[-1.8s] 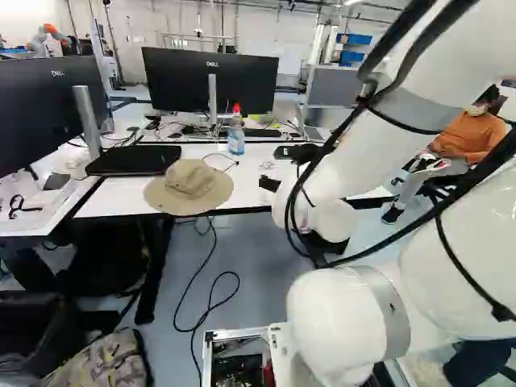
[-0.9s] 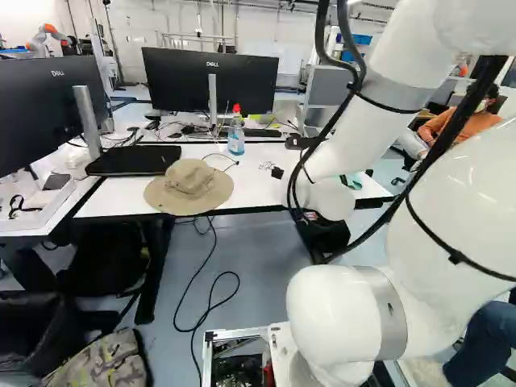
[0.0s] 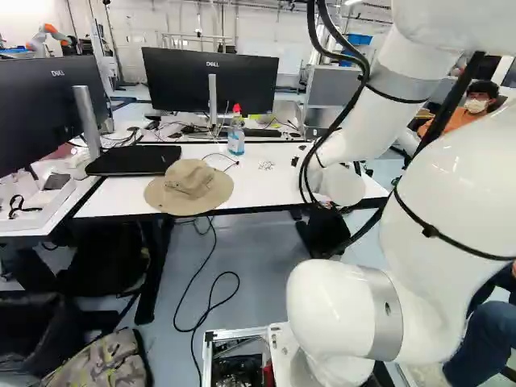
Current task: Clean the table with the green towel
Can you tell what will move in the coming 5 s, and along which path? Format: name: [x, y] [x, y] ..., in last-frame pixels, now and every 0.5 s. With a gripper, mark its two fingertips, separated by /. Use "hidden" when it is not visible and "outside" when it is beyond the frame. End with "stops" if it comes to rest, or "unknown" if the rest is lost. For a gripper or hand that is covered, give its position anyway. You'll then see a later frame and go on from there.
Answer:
green towel: [342, 177] [342, 177] [342, 177] [342, 177] [342, 177] [342, 177] [342, 177] [342, 176] [342, 173] [338, 166] [330, 160]
robot's right gripper: [298, 160]/[331, 164] [308, 157]/[340, 162] [315, 156]/[347, 162] [322, 158]/[353, 164] [326, 161]/[356, 168] [325, 166]/[354, 173] [324, 167]/[353, 174] [329, 169]/[347, 173] [335, 170]/[340, 171] [333, 161]/[338, 162] [324, 153]/[330, 154]

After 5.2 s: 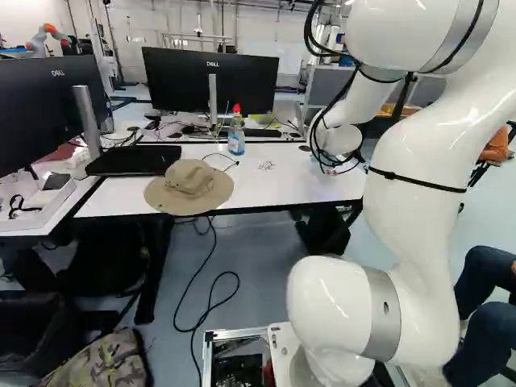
green towel: [327, 159] [314, 158] [304, 157] [293, 156] [284, 154] [279, 156] [278, 158] stops
robot's right gripper: [320, 151]/[326, 152] [309, 154]/[314, 154] [298, 153]/[303, 154] [287, 151]/[292, 151] [279, 147]/[284, 147] [273, 150]/[278, 150] [272, 153]/[277, 153] [272, 158]/[277, 158] stops

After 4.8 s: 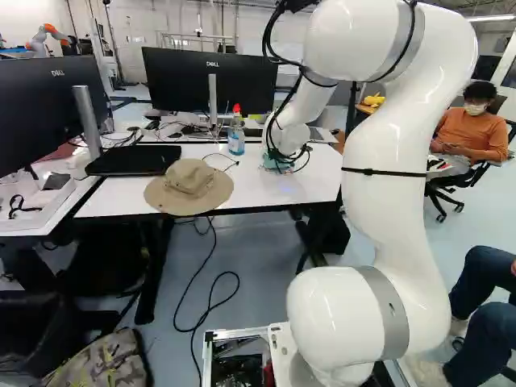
green towel: [277, 160] [270, 160] [266, 161] [266, 165] [269, 167] [278, 166] [279, 163] [272, 161] [264, 162] [263, 166] [272, 168]
robot's right gripper: [272, 159]/[277, 160] [265, 158]/[270, 158] [257, 159]/[262, 159] [255, 164]/[260, 164] [264, 167]/[269, 167] [274, 166]/[279, 167] [275, 162]/[280, 162] [265, 159]/[270, 159] [257, 161]/[262, 161] [257, 166]/[262, 166] [267, 168]/[272, 168]

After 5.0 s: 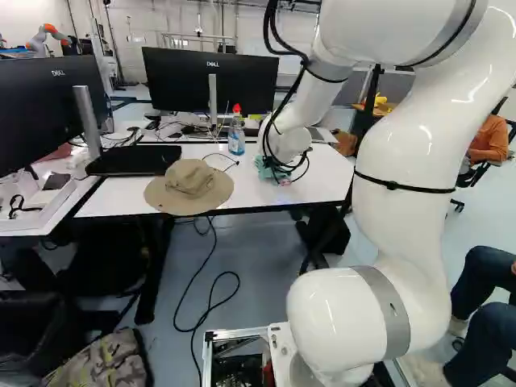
green towel: [272, 168] [278, 168] [280, 166] [277, 170] [277, 177] [279, 180] [284, 171] [280, 167] [276, 162] stops
robot's right gripper: [267, 168]/[272, 168] [274, 167]/[279, 167] [274, 163]/[279, 163] [270, 167]/[276, 167] [272, 176]/[278, 176] [273, 181]/[279, 181] [280, 169]/[285, 169] [276, 165]/[281, 165] [271, 161]/[276, 161] stops

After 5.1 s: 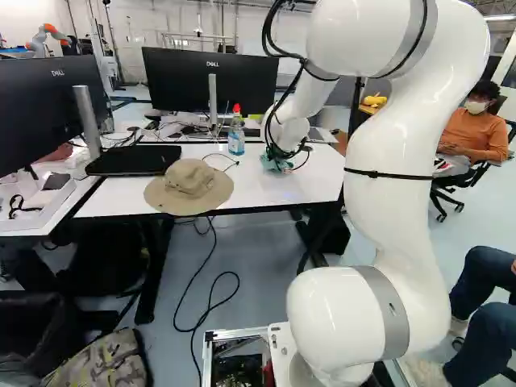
robot's right gripper: [271, 162]/[276, 162] [271, 163]/[276, 163] [270, 161]/[275, 161] [262, 161]/[266, 161] [262, 165]/[267, 165] [272, 167]/[277, 167] [281, 166]/[286, 166] [279, 161]/[284, 161] [270, 159]/[274, 159] [260, 159]/[264, 159] [254, 162]/[258, 162]

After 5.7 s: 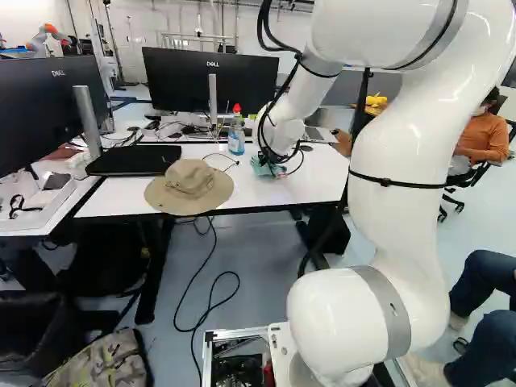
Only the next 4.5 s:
green towel: [267, 165] [275, 166] [277, 166] [277, 166] [277, 168] [279, 168] [286, 168] [297, 169] [308, 169] [319, 167]
robot's right gripper: [263, 168]/[268, 168] [272, 167]/[277, 167] [272, 163]/[277, 163] [273, 165]/[278, 165] [274, 165]/[280, 166] [275, 166]/[281, 166] [282, 166]/[288, 166] [294, 166]/[299, 167] [305, 164]/[310, 165] [315, 163]/[320, 164]

